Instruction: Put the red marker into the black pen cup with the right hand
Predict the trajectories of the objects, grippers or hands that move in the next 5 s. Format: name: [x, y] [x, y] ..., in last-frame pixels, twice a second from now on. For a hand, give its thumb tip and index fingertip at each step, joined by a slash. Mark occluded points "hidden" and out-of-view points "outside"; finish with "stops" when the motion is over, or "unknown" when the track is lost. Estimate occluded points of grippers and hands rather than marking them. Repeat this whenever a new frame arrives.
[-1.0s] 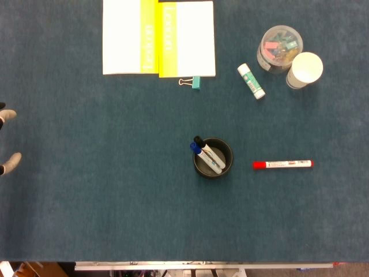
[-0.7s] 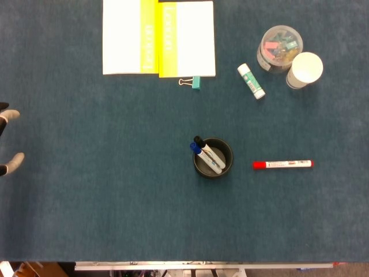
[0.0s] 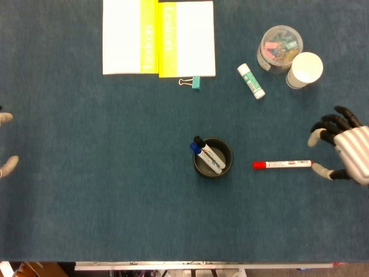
red marker: [283, 164] [283, 164] [283, 164] [281, 165] [281, 165] [282, 156] [263, 147] [225, 158] [209, 168] [203, 159] [203, 162]
left robot hand: [17, 158]/[12, 117] [14, 159]/[9, 119] [10, 158]/[4, 117] [9, 158]/[2, 117] [8, 158]/[2, 116] [9, 158]/[3, 117] [10, 157]/[5, 116] [7, 159]/[1, 117] [4, 160]/[0, 119] [7, 159]/[1, 118] [11, 156]/[5, 115]
right robot hand: [313, 166]/[310, 144] [289, 170]/[283, 153] [266, 164]/[259, 156] [261, 168]/[255, 161] [260, 171]/[256, 164] [264, 169]/[261, 163] [249, 163]/[245, 154] [220, 171]/[215, 161] [202, 178]/[198, 168] [207, 175]/[187, 137] [255, 138]/[235, 106]

